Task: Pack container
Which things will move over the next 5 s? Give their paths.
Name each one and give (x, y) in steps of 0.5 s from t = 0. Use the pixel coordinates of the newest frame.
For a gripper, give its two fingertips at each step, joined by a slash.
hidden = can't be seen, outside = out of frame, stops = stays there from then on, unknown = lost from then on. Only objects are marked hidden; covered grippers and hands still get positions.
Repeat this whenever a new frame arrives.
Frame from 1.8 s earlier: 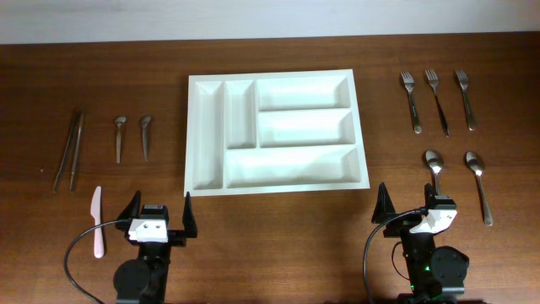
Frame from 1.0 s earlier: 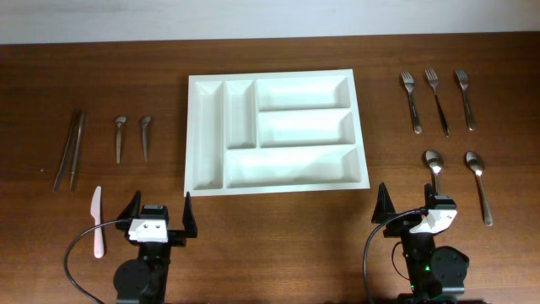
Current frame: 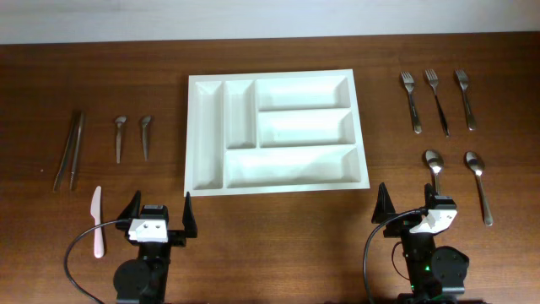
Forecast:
right gripper: (382, 183)/(429, 184) (381, 184)/(427, 186) (380, 186)/(425, 187) (394, 178)/(439, 179) (413, 167)/(457, 169) (430, 158)/(474, 159) (428, 156)/(471, 155) (425, 153)/(468, 151) (415, 148)/(459, 145) (401, 119)/(445, 113) (394, 105)/(437, 99)

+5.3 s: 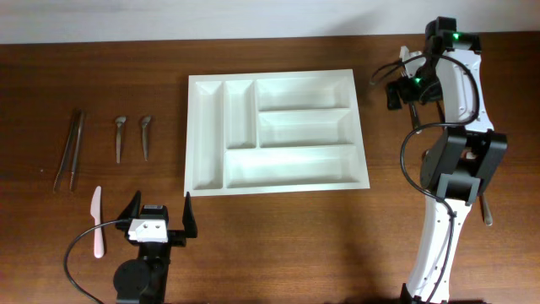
silver fork with rounded handle: (412, 102) (412, 102) (412, 102) (412, 102) (412, 102) (412, 102) (412, 102) (412, 102) (406, 92) (400, 80) (366, 84)
right gripper: (393, 109)/(435, 103) (383, 107)/(424, 100) (385, 103)/(426, 96) (390, 107)/(430, 100) (392, 109)/(432, 103) (398, 107)/(427, 103) (405, 105)/(421, 102) (409, 103)/(417, 102) (404, 93)/(410, 92) (397, 82)/(403, 81) (365, 87)/(370, 84)

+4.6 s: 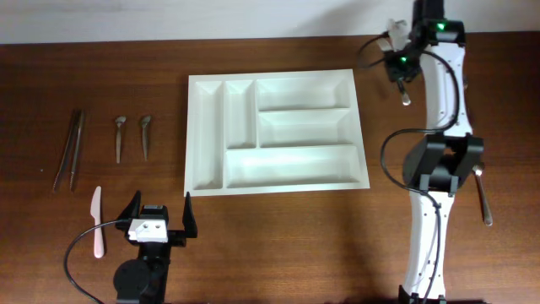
silver fork with rounded handle: (398, 78) (358, 86) (318, 94) (311, 87) (311, 97) (308, 104) (302, 104) stops
right gripper: (396, 80)/(402, 79) (358, 89)/(362, 85) (320, 97)/(322, 92) (315, 92)/(317, 87) (313, 100)/(315, 95) (309, 93)/(313, 86) (326, 66)/(339, 56) (380, 62)/(402, 53) (432, 78)/(459, 74) (434, 94)/(462, 91) (422, 105)/(450, 101)

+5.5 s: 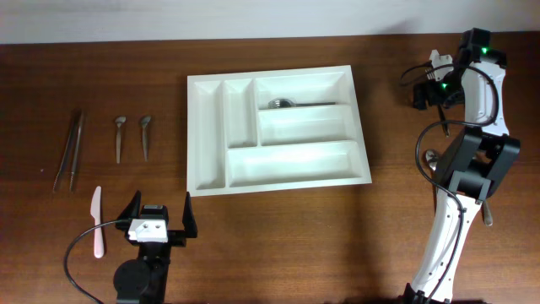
silver fork with pointed handle: (438, 101) (438, 101) (438, 101) (438, 101) (438, 101) (437, 102) (437, 102) (438, 102) (440, 101) (428, 85) (353, 79)
right gripper: (419, 109)/(448, 105) (421, 105)/(448, 102) (423, 103)/(447, 100) (424, 102)/(448, 100) (428, 102)/(446, 100) (434, 101)/(442, 100) (435, 101)/(440, 100) (435, 100)/(441, 99) (438, 98)/(444, 96) (425, 85)/(431, 82) (348, 80)/(352, 75)

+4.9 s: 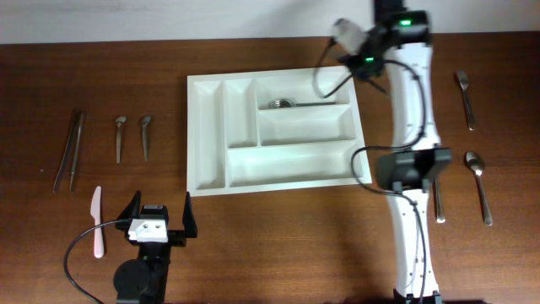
silver fork with pointed handle: (363, 75) (314, 94) (310, 98) (305, 90) (305, 97) stops
right gripper: (359, 76)/(363, 72) (307, 94)/(310, 89) (307, 99)/(309, 95) (305, 93)/(306, 89) (303, 100)/(305, 93) (303, 102)/(305, 93) (361, 75)/(369, 66) (419, 47)/(433, 40) (491, 62)/(509, 62) (482, 77)/(500, 79) (466, 88)/(485, 91)

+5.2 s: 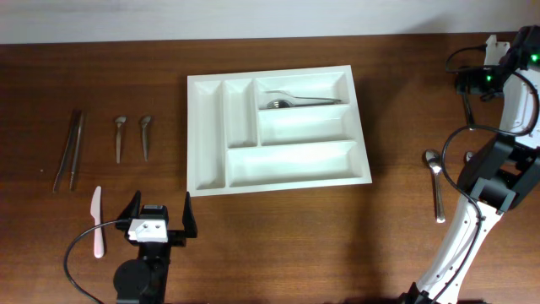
silver fork with rounded handle: (466, 100) (466, 100) (466, 100) (466, 100) (466, 100) (464, 100) (458, 86) (427, 54) (351, 65) (332, 77) (312, 89)
right gripper: (460, 93)/(478, 95) (456, 96)/(476, 99) (453, 103)/(474, 104) (455, 104)/(472, 106) (462, 103)/(470, 104) (462, 103)/(468, 103) (456, 90)/(462, 89) (426, 60)/(432, 57) (352, 69)/(356, 65) (334, 81)/(337, 76) (317, 92)/(319, 88)

